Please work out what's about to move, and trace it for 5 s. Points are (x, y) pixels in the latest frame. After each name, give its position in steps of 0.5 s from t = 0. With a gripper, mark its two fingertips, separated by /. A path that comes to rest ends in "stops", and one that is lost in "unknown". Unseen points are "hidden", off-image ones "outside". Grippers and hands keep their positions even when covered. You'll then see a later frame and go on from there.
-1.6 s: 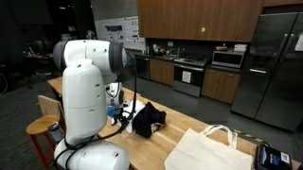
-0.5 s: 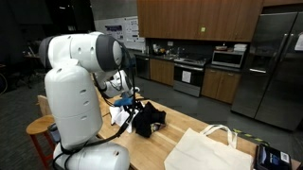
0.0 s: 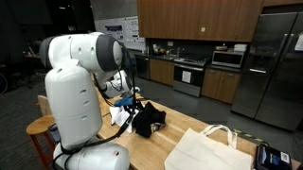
white cloth: (125, 115) (125, 115) (125, 115) (125, 115) (125, 115) (125, 115) (125, 115) (125, 114) (124, 112) (123, 109) (121, 112)
gripper: (142, 115)/(132, 115) (142, 115)/(132, 116) (139, 116)/(129, 114) (139, 115)/(131, 111) (134, 118)/(128, 111) (129, 118)/(126, 112) (131, 115)/(130, 114) (130, 113)/(130, 113) (124, 99)/(124, 99) (120, 88)/(120, 88) (117, 95)/(115, 95)

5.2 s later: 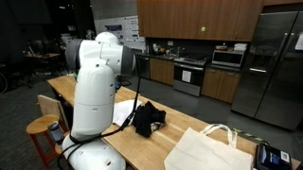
gripper: (117, 93)/(114, 93) (127, 100)/(120, 99) (134, 115)/(126, 111) (139, 119)/(135, 111) (139, 120)/(137, 111) (133, 127)/(131, 117) (144, 125)/(141, 117) (143, 124)/(138, 117) (142, 121)/(140, 118) (143, 123)/(138, 117) (144, 121)/(139, 114)

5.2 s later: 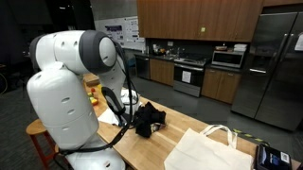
gripper: (144, 122)/(139, 114) (140, 125)/(136, 116) (136, 125)/(133, 120) (136, 128)/(132, 122) (134, 129)/(127, 122) (128, 133)/(117, 129) (127, 136)/(115, 134) (122, 143)/(109, 145) (122, 144)/(109, 148) (123, 141)/(110, 145) (128, 130)/(117, 131)

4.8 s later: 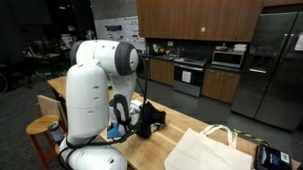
gripper: (126, 134)/(114, 135) (133, 126)/(121, 125) (134, 132)/(123, 129) (128, 137)/(116, 137) (122, 141)/(109, 145) (119, 144)/(108, 152) (120, 144)/(109, 153) (119, 145)/(110, 155) (113, 154)/(108, 166) (113, 155)/(108, 167) (115, 156)/(110, 168)

